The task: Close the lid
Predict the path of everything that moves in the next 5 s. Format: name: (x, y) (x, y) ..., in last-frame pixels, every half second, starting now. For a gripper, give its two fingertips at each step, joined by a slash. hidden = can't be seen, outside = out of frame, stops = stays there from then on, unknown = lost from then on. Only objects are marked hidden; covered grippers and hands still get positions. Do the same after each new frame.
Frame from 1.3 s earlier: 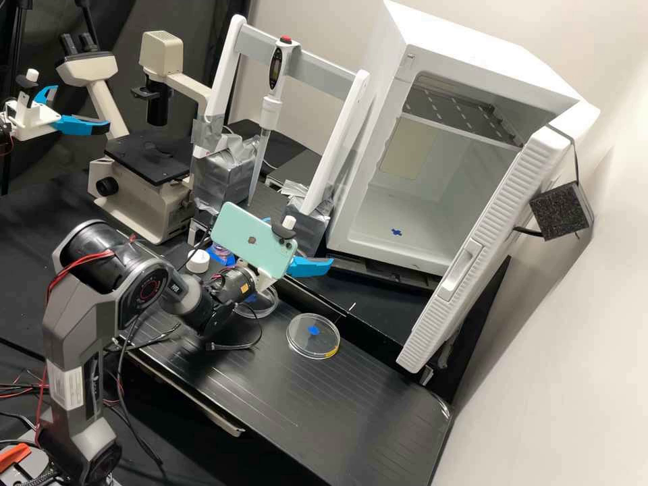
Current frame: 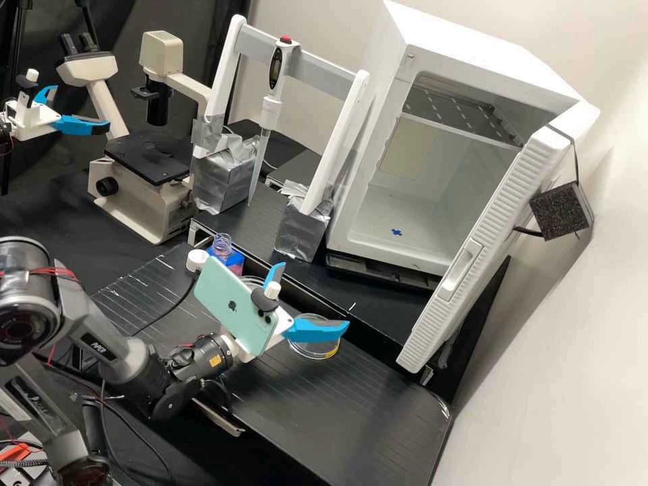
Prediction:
robot's right gripper: (338, 329)/(282, 273) (344, 359)/(293, 297) (344, 369)/(294, 306) (344, 373)/(295, 307) (340, 371)/(291, 305) (336, 371)/(286, 307) (337, 366)/(284, 306) (337, 361)/(284, 305) (333, 346)/(296, 311) stops

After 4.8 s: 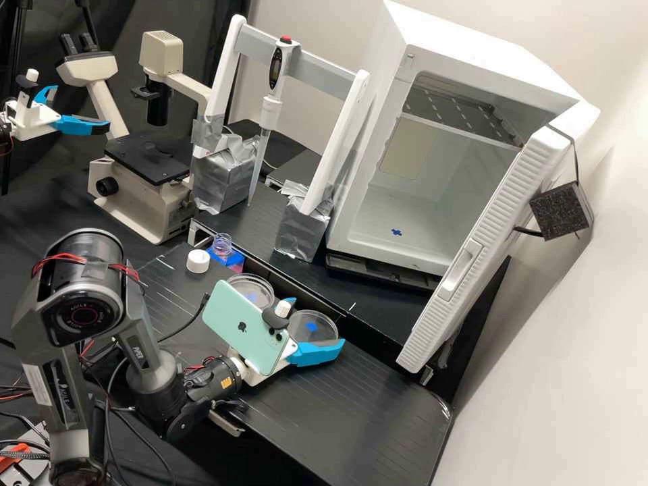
clear petri dish lid with blue mark: (312, 331) (312, 330) (315, 341) (282, 293) (249, 274) (251, 283) (248, 286) (240, 280) (247, 289) stops
robot's right gripper: (333, 345)/(296, 311) (335, 346)/(297, 311) (336, 360)/(301, 318) (306, 303)/(264, 270) (270, 274)/(221, 255) (281, 290)/(234, 269) (278, 290)/(230, 269) (267, 284)/(219, 265) (276, 293)/(228, 273) stops

